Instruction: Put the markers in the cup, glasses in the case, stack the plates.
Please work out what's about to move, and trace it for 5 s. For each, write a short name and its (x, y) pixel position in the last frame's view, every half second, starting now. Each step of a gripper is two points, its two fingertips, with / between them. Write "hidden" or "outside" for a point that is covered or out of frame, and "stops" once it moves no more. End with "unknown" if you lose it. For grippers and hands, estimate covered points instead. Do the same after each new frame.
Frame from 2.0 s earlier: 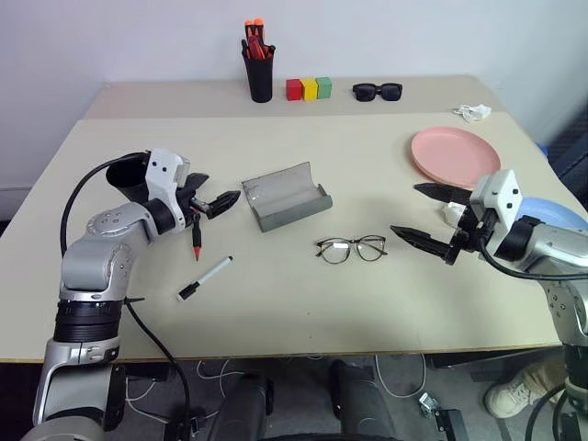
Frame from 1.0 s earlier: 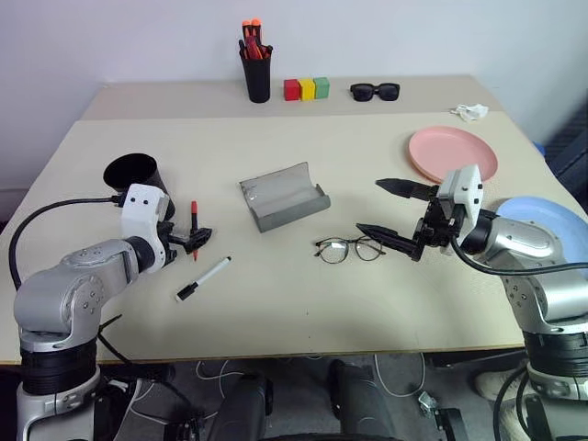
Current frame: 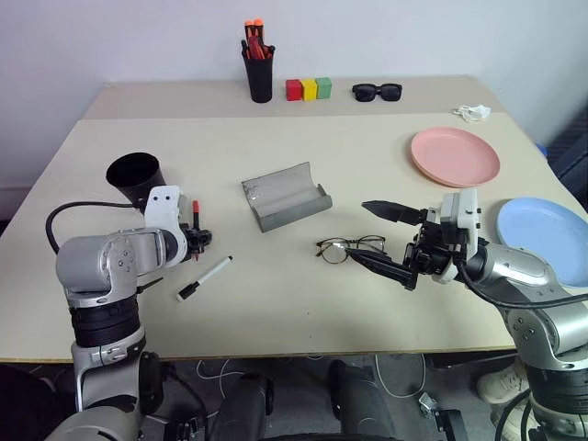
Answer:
red and black marker: (196, 231) (216, 195) (128, 90) (93, 101) (109, 128) (133, 159) (153, 184) (153, 184) (153, 184) (153, 184) hidden
white marker with black cap: (204, 278) (204, 278) (204, 278) (204, 278) (204, 278) (204, 278) (204, 278) (205, 280) (207, 282) (209, 282) (210, 125)
left gripper: (194, 232)/(208, 235) (210, 205)/(218, 203) (125, 98)/(132, 96) (92, 105)/(98, 104) (122, 142)/(134, 147) (163, 184)/(180, 197) (195, 240)/(215, 259) (195, 258)/(209, 272) (196, 277)/(204, 285) (198, 290)/(200, 295) (203, 141)/(209, 145)
right gripper: (345, 249)/(361, 204) (344, 241)/(362, 198) (343, 235)/(362, 191) (342, 233)/(360, 188) (343, 239)/(360, 195) (344, 247)/(360, 202) (346, 256)/(360, 209) (346, 255)/(361, 209) (346, 254)/(362, 209) (347, 253)/(363, 208) (350, 247)/(365, 202)

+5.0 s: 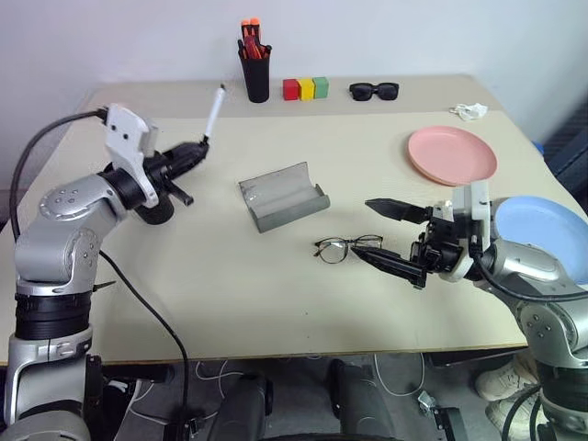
white marker with black cap: (210, 125) (78, 51) (85, 104) hidden hidden hidden hidden hidden hidden hidden hidden
left gripper: (203, 141)/(209, 145) (81, 68)/(91, 70) (91, 126)/(99, 126) (98, 127)/(122, 130) (106, 127)/(144, 134) (151, 131)/(194, 143) (270, 164)/(299, 184) (298, 194)/(320, 213) (312, 200)/(316, 203) (288, 202)/(291, 206) (297, 197)/(302, 203)
right gripper: (350, 247)/(365, 202) (349, 243)/(365, 199) (349, 243)/(365, 198) (349, 243)/(365, 198) (349, 242)/(365, 198) (351, 235)/(369, 192) (355, 231)/(377, 193) (365, 232)/(392, 193) (367, 230)/(394, 191) stops

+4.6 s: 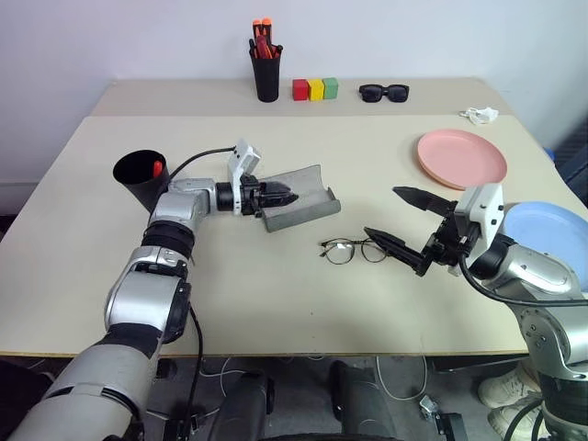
gray glasses case: (295, 199) (297, 201) (299, 203) (298, 205) (299, 207) (300, 210) (284, 220) (268, 229) (260, 236) stops
left gripper: (291, 189)/(299, 197) (298, 198)/(303, 204) (305, 208)/(308, 212) (301, 215)/(305, 218) (303, 219)/(306, 222) (304, 223)/(307, 226) (287, 232)/(290, 236) (270, 242)/(273, 246) (265, 246)/(266, 257) (269, 240)/(266, 265) (256, 226)/(253, 262)
right gripper: (364, 228)/(392, 188) (363, 227)/(391, 188) (361, 227)/(389, 188) (361, 225)/(389, 186) (360, 228)/(388, 189) (359, 230)/(388, 191) (358, 229)/(387, 189) (358, 227)/(385, 187) (357, 227)/(385, 186) (358, 231)/(384, 190) (360, 251)/(377, 209)

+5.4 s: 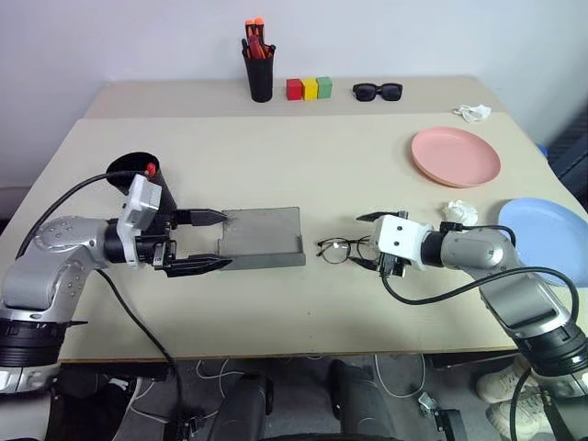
red and black marker: (153, 184) (153, 184) (153, 184) (153, 184) (151, 184) (148, 186) (148, 186) (141, 187) stops
thin-framed eyeglasses: (351, 249) (351, 249) (351, 249) (352, 248) (316, 227) (258, 194) (245, 220) (254, 242) (254, 248) (252, 256) (252, 258)
left gripper: (229, 217)/(233, 261) (227, 220)/(231, 265) (230, 219)/(235, 265) (234, 218)/(239, 264) (209, 216)/(217, 258) (166, 212)/(178, 249) (168, 214)/(180, 251) (168, 212)/(181, 250) (169, 212)/(183, 250) (174, 207)/(187, 246) (183, 189)/(198, 215)
right gripper: (348, 257)/(356, 219) (349, 242)/(351, 229) (349, 248)/(351, 235) (350, 243)/(351, 238) (316, 222)/(317, 218) (260, 190)/(262, 186) (246, 215)/(248, 211) (254, 236)/(256, 232) (253, 243)/(255, 239) (247, 243)/(265, 224) (249, 210)/(272, 169)

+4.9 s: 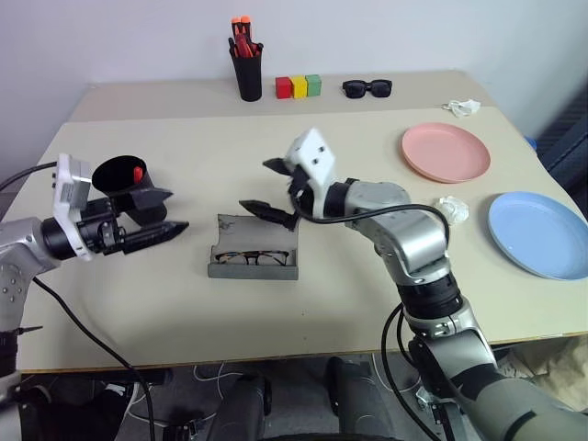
gray glasses case: (254, 248) (254, 248) (254, 248) (254, 255) (256, 264) stops
blue plate: (541, 235) (541, 235) (541, 235) (541, 235) (541, 235) (544, 237) (548, 240) (558, 240) (511, 178) (465, 141) (446, 150)
left gripper: (173, 193)/(189, 223) (223, 173)/(231, 183) (247, 200)/(251, 203) (252, 217)/(255, 219) (253, 244)/(256, 247) (265, 214)/(268, 229) (279, 169)/(282, 198) (282, 163)/(286, 199) (280, 153)/(290, 188) (273, 147)/(288, 182) (267, 149)/(283, 184)
right gripper: (239, 202)/(263, 163) (290, 243)/(307, 193) (286, 241)/(306, 193) (285, 242)/(306, 194) (286, 241)/(307, 195) (361, 223)/(389, 192) (453, 201)/(492, 188) (511, 237)/(514, 226) (474, 190)/(472, 180) (431, 161)/(435, 150) (415, 180)/(433, 157)

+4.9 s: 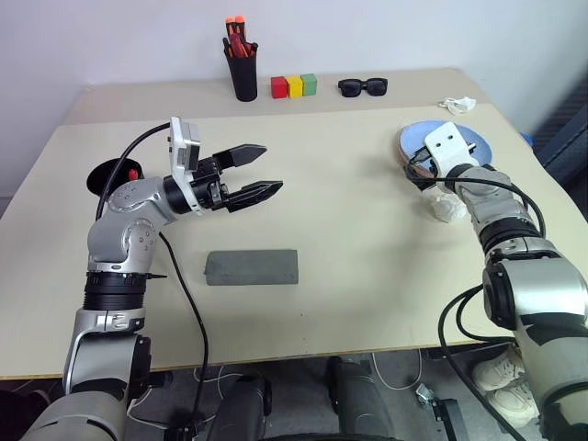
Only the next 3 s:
crumpled white paper ball: (451, 210) (451, 210) (451, 210) (447, 184) (446, 174) (445, 169) (445, 165)
left gripper: (267, 148)/(284, 183) (267, 153)/(281, 187) (269, 147)/(283, 181) (264, 146)/(280, 180) (258, 150)/(274, 184) (251, 154)/(267, 188) (244, 165)/(259, 198)
right gripper: (412, 179)/(425, 152) (429, 185)/(464, 174) (430, 204)/(468, 194) (439, 178)/(459, 175) (435, 164)/(458, 158) (426, 156)/(459, 144) (421, 169)/(457, 150)

